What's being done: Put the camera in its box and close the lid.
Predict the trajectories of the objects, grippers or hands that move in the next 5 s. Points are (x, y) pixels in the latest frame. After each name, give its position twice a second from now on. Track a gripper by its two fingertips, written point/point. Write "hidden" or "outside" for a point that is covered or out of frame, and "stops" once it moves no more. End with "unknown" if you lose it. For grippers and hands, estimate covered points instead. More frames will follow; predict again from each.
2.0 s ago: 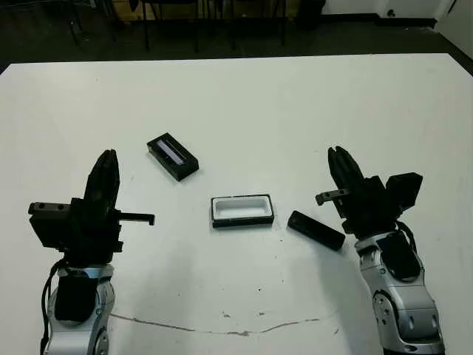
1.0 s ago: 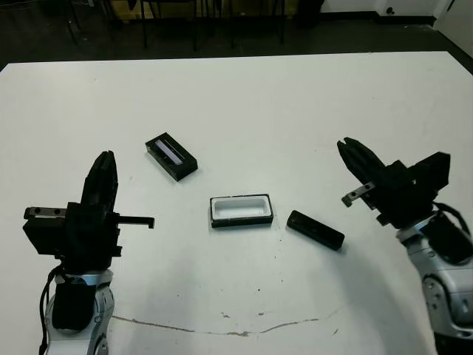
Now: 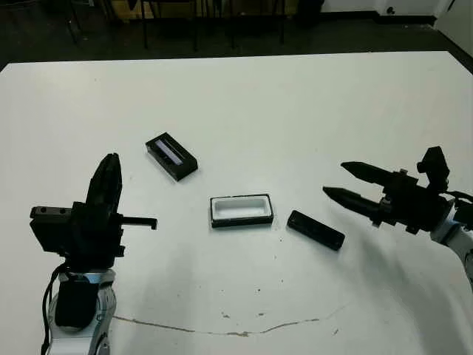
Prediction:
slim black camera: (316, 230) (316, 230) (316, 230) (316, 230) (316, 230) (316, 230) (316, 230) (315, 225) (314, 221) (315, 220) (316, 195)
right gripper: (322, 188)/(341, 164) (321, 207)/(341, 176) (320, 226)/(342, 188) (319, 243)/(342, 200) (319, 248)/(341, 206) (316, 251)/(339, 209) (315, 255)/(333, 217) (317, 245)/(331, 215) (319, 234)/(328, 213) (321, 231)/(327, 213) (328, 207)/(333, 189)

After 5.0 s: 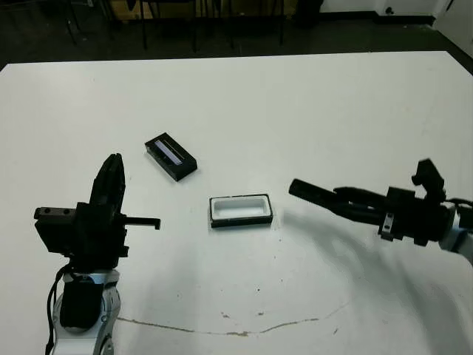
slim black camera: (316, 195) (287, 177) (273, 182) (259, 188) (254, 200) (253, 206) (241, 208) stops
left gripper: (113, 154)/(120, 153) (115, 155)/(122, 154) (116, 155)/(123, 154) (118, 155)/(125, 154) (122, 155)/(129, 155) (124, 155)/(132, 155) (126, 156)/(132, 155) (125, 156)/(132, 155) (125, 156)/(132, 155) (127, 146)/(134, 146) (140, 97)/(146, 101)
right gripper: (328, 207)/(333, 189) (300, 186)/(302, 166) (286, 190)/(286, 170) (271, 194)/(270, 174) (264, 203)/(263, 185) (263, 212)/(262, 194) (253, 212)/(249, 195) (260, 208)/(258, 176) (268, 203)/(266, 157) (272, 197)/(272, 143) (265, 187)/(271, 150)

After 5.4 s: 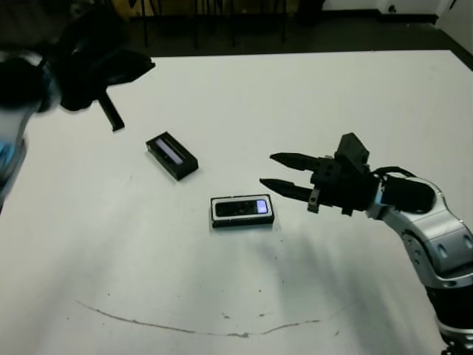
black box lid: (172, 157) (172, 157) (172, 157) (171, 158) (163, 158) (146, 158) (141, 158) stops
left gripper: (150, 58)/(155, 64) (169, 105)/(161, 117) (191, 145)/(168, 163) (201, 163)/(163, 163) (186, 171)/(148, 163) (163, 178)/(131, 166) (150, 150)/(135, 144) (140, 114)/(144, 116) (123, 115)/(144, 122) (105, 125)/(142, 136) (94, 138)/(140, 148)
right gripper: (259, 180)/(270, 156) (255, 184)/(260, 170) (251, 189)/(252, 182) (249, 192)/(251, 183) (249, 194)/(251, 186) (248, 195)/(251, 188) (249, 196)/(252, 189) (251, 197)/(253, 189) (253, 198)/(254, 191) (254, 200)/(256, 192) (256, 202)/(257, 194)

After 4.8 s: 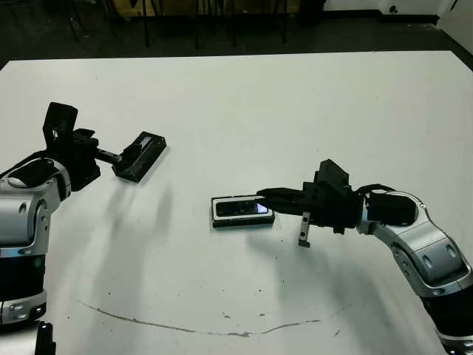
black box lid: (140, 157) (140, 157) (140, 157) (140, 157) (141, 157) (142, 156) (148, 149) (171, 151) (202, 190) (209, 193) (214, 188)
left gripper: (95, 132)/(141, 144) (101, 141)/(145, 151) (110, 142)/(152, 154) (114, 146)/(155, 158) (117, 153)/(156, 165) (123, 157)/(152, 166) (128, 153)/(155, 162) (146, 151)/(170, 171) (179, 177)/(187, 210) (187, 179)/(193, 211) (193, 177)/(199, 206)
right gripper: (255, 200)/(256, 193) (256, 203)/(257, 195) (257, 205)/(258, 197) (257, 206)/(258, 198) (257, 206)/(258, 198) (257, 206)/(258, 198) (260, 203)/(262, 196) (276, 186)/(279, 179) (291, 168)/(294, 162) (293, 166)/(297, 160) (294, 165)/(297, 159)

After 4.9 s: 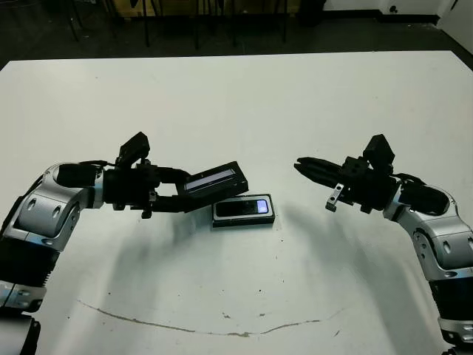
black box lid: (212, 186) (221, 196) (224, 195) (226, 195) (226, 193) (228, 186) (230, 190) (232, 193) (233, 196) (233, 203) (238, 204)
left gripper: (191, 175)/(197, 205) (201, 183)/(205, 212) (204, 185)/(208, 214) (206, 187)/(211, 217) (205, 186)/(210, 215) (208, 180)/(213, 210) (209, 182)/(213, 213) (211, 185)/(214, 215) (212, 188)/(214, 219) (213, 193)/(215, 224) (219, 195)/(224, 227)

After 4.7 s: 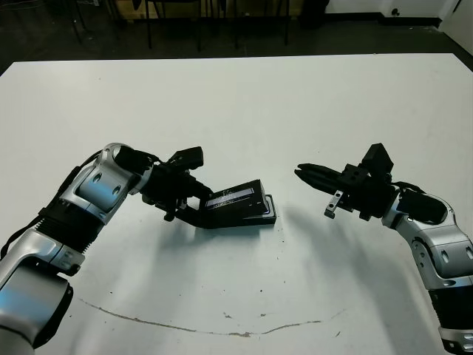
black box lid: (234, 203) (240, 205) (246, 208) (248, 210) (246, 210) stops
left gripper: (214, 194)/(215, 225) (222, 196)/(229, 228) (228, 197)/(233, 229) (231, 197)/(235, 229) (237, 193)/(242, 234) (233, 190)/(239, 243) (209, 196)/(216, 250) (171, 184)/(192, 219) (175, 164)/(201, 176) (217, 164)/(229, 165) (215, 174)/(224, 175)

